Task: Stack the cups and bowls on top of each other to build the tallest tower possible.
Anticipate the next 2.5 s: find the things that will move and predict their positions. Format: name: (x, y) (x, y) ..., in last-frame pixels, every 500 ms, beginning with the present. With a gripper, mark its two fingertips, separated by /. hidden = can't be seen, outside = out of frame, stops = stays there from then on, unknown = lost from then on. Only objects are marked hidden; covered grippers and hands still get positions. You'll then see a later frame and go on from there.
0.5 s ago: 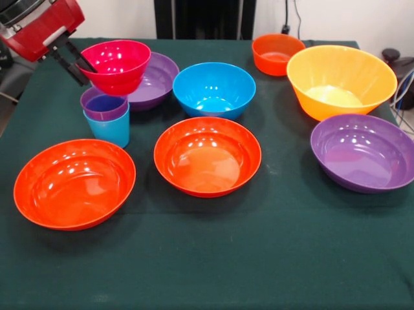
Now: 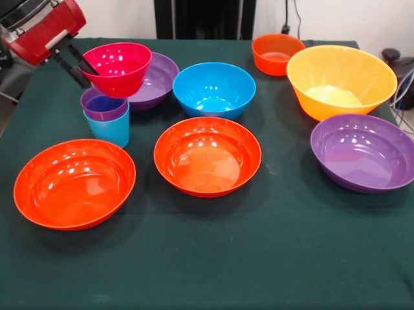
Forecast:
pink bowl: (115, 70) (116, 73) (111, 78) (100, 82) (94, 84) (94, 85)
gripper: (94, 79)/(94, 79) (98, 84)/(98, 84) (96, 85)/(96, 85) (79, 90)/(79, 90) (73, 92)/(73, 92) (73, 93)/(73, 93)

